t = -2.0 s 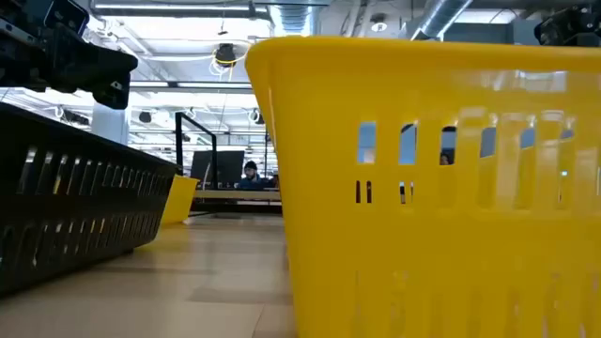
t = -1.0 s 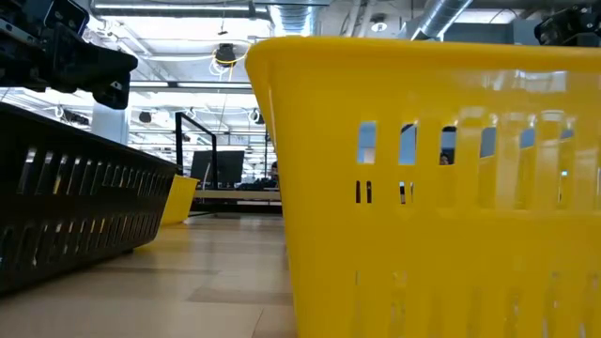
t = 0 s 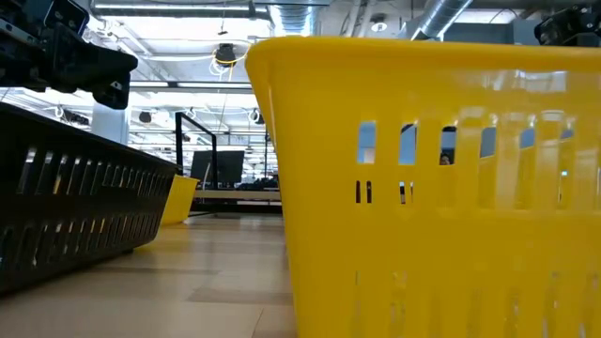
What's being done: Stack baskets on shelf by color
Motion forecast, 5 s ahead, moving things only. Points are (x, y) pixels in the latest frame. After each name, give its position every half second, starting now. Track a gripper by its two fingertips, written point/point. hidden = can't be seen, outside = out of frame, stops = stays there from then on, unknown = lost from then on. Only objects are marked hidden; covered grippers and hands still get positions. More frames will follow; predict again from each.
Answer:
robot's left gripper: (133, 62)/(133, 62) (133, 62)/(133, 62) (133, 62)/(133, 62) (133, 62)/(133, 62) (148, 67)/(148, 67) (159, 59)/(159, 59) (159, 44)/(159, 44) (149, 98)/(154, 94) (154, 94)/(161, 88) stops
robot's right gripper: (471, 95)/(469, 96) (471, 95)/(469, 96) (471, 95)/(469, 96) (471, 94)/(469, 95) (470, 68)/(469, 72) (480, 35)/(479, 39) (493, 0)/(491, 5) (477, 27)/(479, 36) (486, 75)/(496, 80) (509, 125)/(525, 125) (496, 169)/(513, 170)

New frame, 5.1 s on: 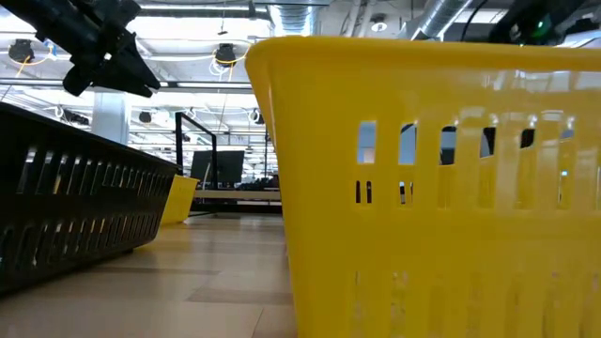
small green basket: hidden hidden hidden hidden (475, 99) (421, 10) (352, 16) (317, 34) hidden hidden hidden
robot's right gripper: (496, 177)/(513, 178) (497, 208)/(512, 208) (497, 216)/(510, 216) (522, 209)/(523, 209) (500, 99)/(501, 99) (430, 15)/(430, 15) (351, 32)/(352, 33) (344, 63)/(345, 63) (345, 107)/(346, 108) (378, 107)/(379, 107) (443, 54)/(444, 54)

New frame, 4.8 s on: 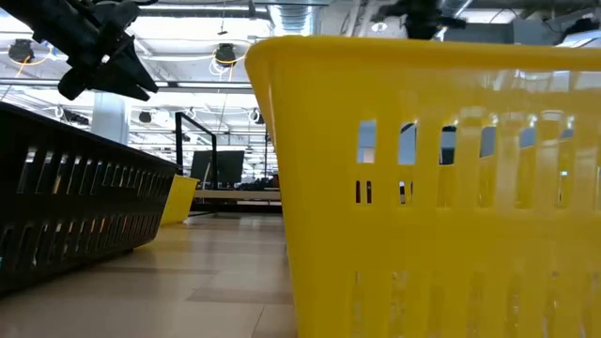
small green basket: hidden (457, 38) (402, 83) (347, 120) (306, 146) hidden hidden hidden (342, 174) (340, 174) (334, 173)
robot's right gripper: (414, 66)/(415, 66) (464, 49)/(465, 49) (375, 107)/(375, 108) (360, 134)/(360, 134) (324, 158)/(324, 159) (346, 185)/(346, 185) (366, 187)/(367, 187) (374, 184)/(375, 184) (369, 183)/(375, 184) (351, 179)/(364, 182) (328, 169)/(340, 174)

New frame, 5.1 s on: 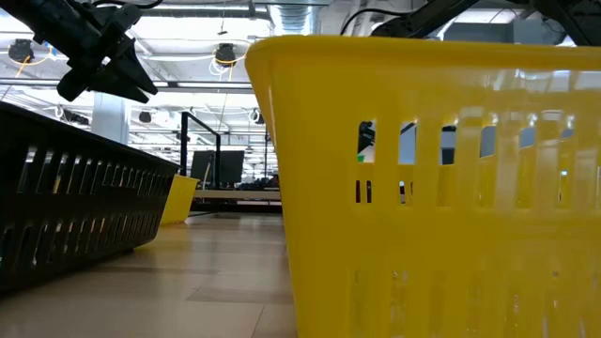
small green basket: (332, 173) hidden hidden hidden hidden hidden hidden hidden (353, 175) stops
robot's right gripper: (328, 169)/(340, 174) (314, 134)/(321, 139) (317, 165)/(318, 165) (326, 171)/(326, 171) (321, 175)/(321, 175) (331, 185)/(331, 185) (354, 189)/(354, 189) (370, 180)/(370, 180) (366, 177)/(366, 177) (376, 164)/(376, 164) (384, 174)/(384, 174)

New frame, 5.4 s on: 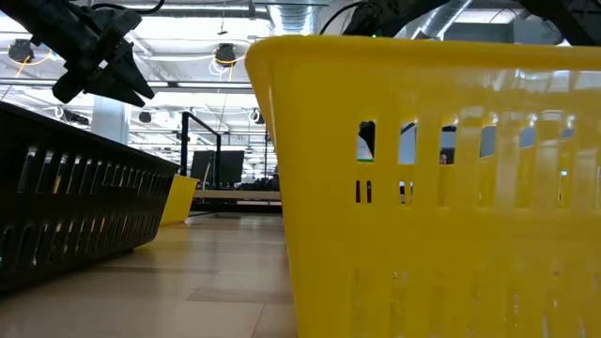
robot's right gripper: (382, 177)/(382, 177) (368, 108)/(368, 108) outside (489, 58)/(498, 59) (554, 119)/(590, 111) (557, 166)/(594, 165) (535, 200)/(568, 199) (517, 212)/(542, 211) (534, 225)/(538, 225) (451, 128)/(451, 128) (317, 4)/(318, 4)

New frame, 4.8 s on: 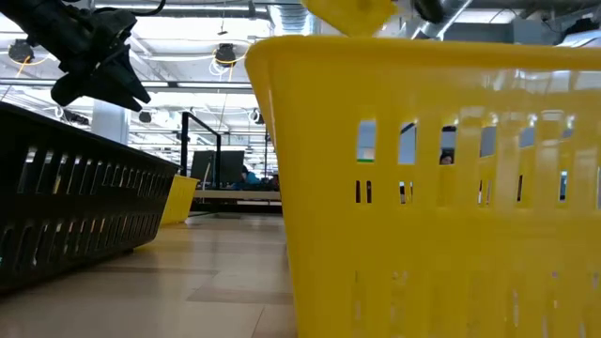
small yellow basket: (349, 6) (313, 64) (276, 122) (289, 152) (297, 157) (299, 156) (295, 156) (294, 158) (295, 161) (291, 165) (285, 174)
robot's right gripper: (353, 22)/(353, 22) (292, 50)/(293, 50) (282, 135)/(282, 135) (305, 159)/(305, 159) (316, 164)/(316, 164) (312, 162)/(313, 162) (310, 162)/(311, 162) (309, 161)/(313, 163) (308, 160)/(314, 162) (310, 160)/(315, 162) (308, 166)/(313, 167)

